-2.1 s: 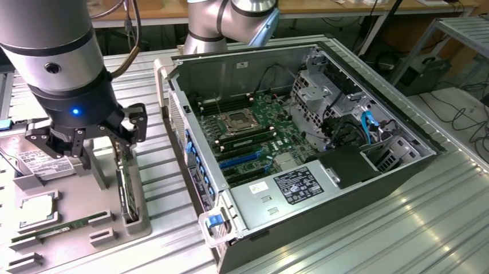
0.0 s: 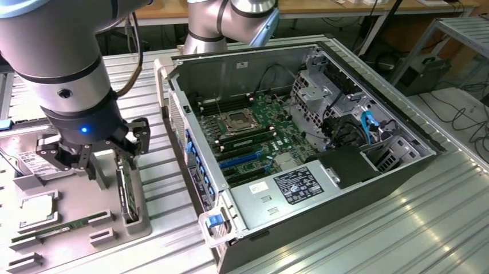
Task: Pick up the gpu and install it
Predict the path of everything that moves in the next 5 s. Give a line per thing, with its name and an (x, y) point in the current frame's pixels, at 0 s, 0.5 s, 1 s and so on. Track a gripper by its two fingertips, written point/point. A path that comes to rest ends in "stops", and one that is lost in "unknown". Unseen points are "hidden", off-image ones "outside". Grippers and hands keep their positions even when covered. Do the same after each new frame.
gripper: (132, 167)/(96, 176) (133, 169)/(97, 178) (134, 171)/(98, 180) (134, 173)/(99, 182) (135, 174)/(99, 183) (135, 176)/(100, 185) (136, 178)/(101, 186) stops

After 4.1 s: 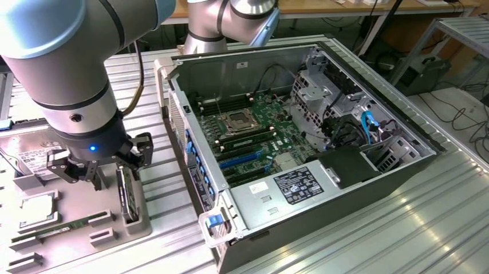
graphics card: (125, 181) (125, 182) (125, 183) (125, 183) (125, 184) (123, 179) (120, 173) (120, 171) (119, 170) stops
gripper: (136, 178)/(101, 187) (137, 178)/(103, 187) (138, 181)/(104, 190) (133, 189)/(119, 192) (131, 186)/(120, 189) (129, 177)/(118, 179) (128, 172)/(117, 175) (128, 171)/(117, 174) stops

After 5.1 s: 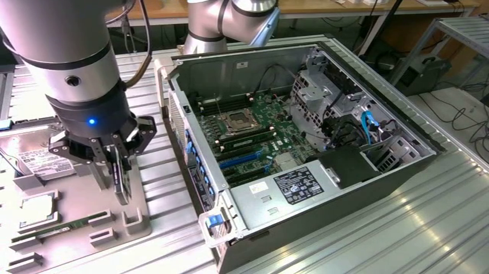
graphics card: (118, 167) (118, 165) (117, 163) (117, 161) (116, 159) (116, 158) (116, 156) (116, 155) (115, 154) stops
gripper: (127, 167)/(116, 170) (127, 165)/(115, 168) (126, 164)/(114, 167) (126, 162)/(114, 165) (125, 160)/(113, 163) (125, 159)/(113, 162) (125, 158)/(112, 161) (124, 156)/(111, 159) (124, 154)/(111, 157) stops

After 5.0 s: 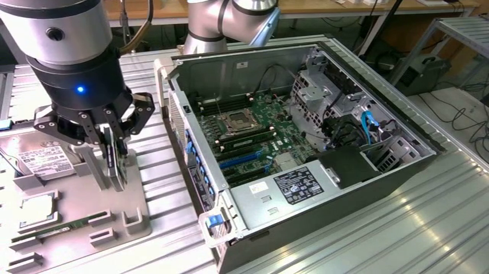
graphics card: (115, 151) (114, 149) (114, 148) (113, 146) (113, 144) (112, 143) (112, 140) (112, 138) (111, 136) (111, 133) (110, 130)
gripper: (123, 151)/(110, 154) (123, 150)/(110, 153) (123, 148)/(110, 151) (123, 146)/(109, 149) (122, 144)/(109, 147) (122, 142)/(108, 145) (121, 140)/(108, 143) (121, 138)/(107, 141) (121, 136)/(107, 138) (120, 133)/(106, 136) (120, 130)/(106, 133)

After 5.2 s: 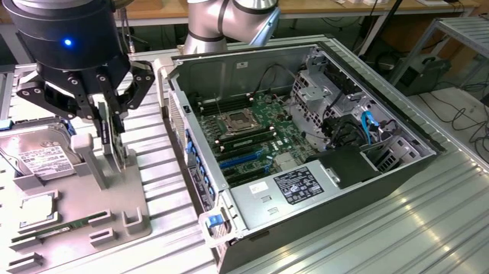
graphics card: (109, 129) (108, 126) (107, 123) (106, 119) (104, 115) (103, 111) (102, 108) (107, 107) (113, 106) (119, 104) (124, 103)
gripper: (120, 129)/(105, 132) (119, 126)/(104, 129) (118, 123)/(103, 126) (116, 118)/(101, 121) (114, 109)/(98, 112) (112, 104)/(96, 106) (112, 104)/(96, 106) (118, 103)/(102, 105) (123, 102)/(107, 104) (127, 101)/(112, 104) (133, 100)/(117, 103)

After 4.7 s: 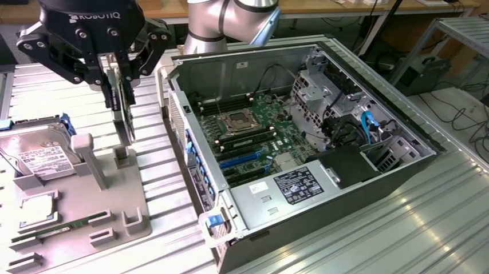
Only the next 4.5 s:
graphics card: (121, 104) (126, 102) (131, 100) (136, 99) (140, 98) (144, 97) (151, 96) (157, 94) (163, 94) (168, 93)
gripper: (130, 101)/(114, 103) (135, 100)/(120, 102) (140, 99)/(125, 101) (144, 98)/(129, 100) (149, 97)/(134, 100) (153, 97)/(139, 99) (157, 96)/(143, 98) (164, 95)/(150, 97) (169, 94)/(155, 96) (173, 93)/(159, 95)

